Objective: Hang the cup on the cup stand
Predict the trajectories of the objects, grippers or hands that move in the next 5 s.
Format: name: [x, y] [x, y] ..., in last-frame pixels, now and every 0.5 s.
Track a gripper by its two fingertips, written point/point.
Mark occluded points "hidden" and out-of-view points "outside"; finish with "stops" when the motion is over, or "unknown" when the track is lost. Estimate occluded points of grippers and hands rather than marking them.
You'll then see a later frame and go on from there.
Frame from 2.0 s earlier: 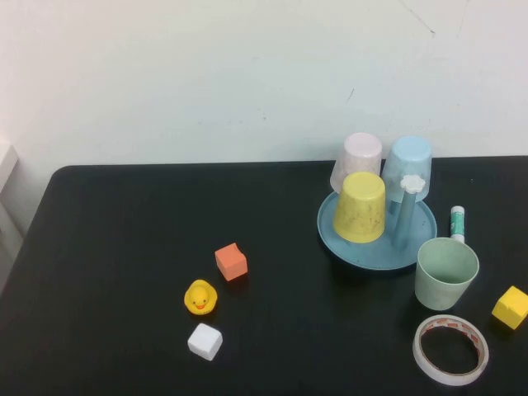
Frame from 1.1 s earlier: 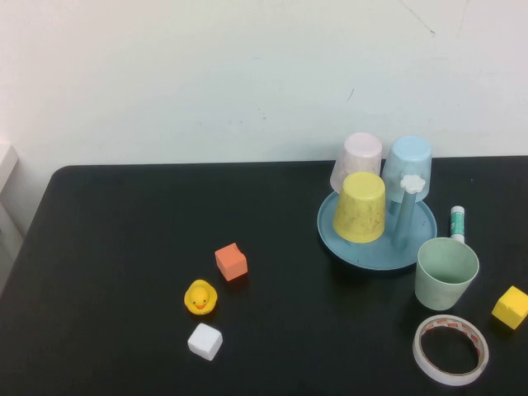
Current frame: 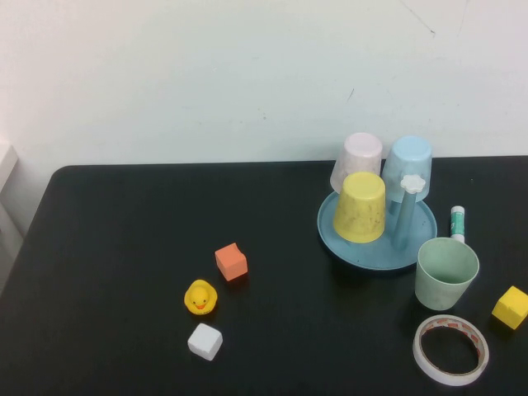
light green cup: [446, 273] [446, 273] [446, 273] [447, 271] [452, 264] [456, 258] [367, 221] [214, 164] [106, 210] [48, 235] [26, 280]
robot's left gripper: outside outside outside outside outside outside [16, 287]/outside [19, 271]/outside [9, 269]/outside [15, 270]/outside [10, 268]/outside
robot's right gripper: outside outside outside [481, 251]/[498, 239] [453, 260]/[471, 245] [455, 260]/[457, 259] [460, 168]/[462, 167] [226, 132]/[228, 129] [117, 167]/[119, 163] [45, 192]/[48, 189] [13, 234]/[14, 231]

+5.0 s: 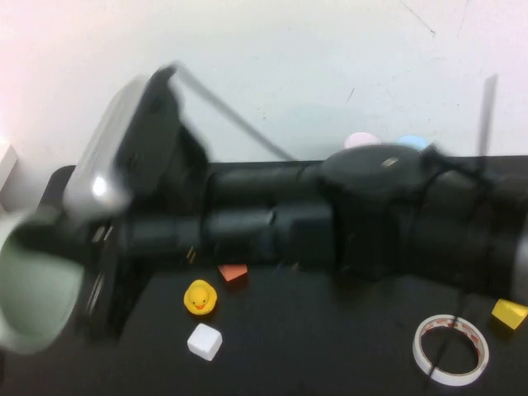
light green cup: [26, 280] [15, 279] [4, 277] [43, 203] [131, 116] [333, 73] [410, 117] [431, 150] [418, 164] [417, 181] [409, 206]
robot's left gripper: [10, 268]/outside [9, 268]/outside outside outside/[21, 155] [149, 40]/[197, 83] [390, 43]/[435, 77] [464, 100]/[501, 127] [446, 134]/[481, 152] [427, 143]/[463, 159] [429, 152]/[464, 169] [426, 148]/[467, 167]
robot's right gripper: [13, 234]/[14, 231] outside [77, 310]/[88, 276] [324, 304]/[323, 299] outside outside outside stops

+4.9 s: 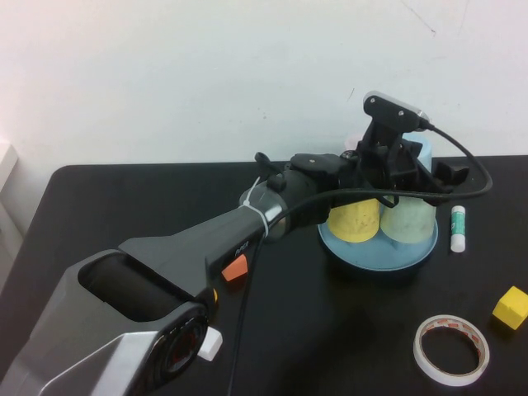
robot's left gripper: [426, 151]/[468, 171] [453, 35]/[474, 53] outside outside outside [23, 312]/[23, 312] outside outside stops

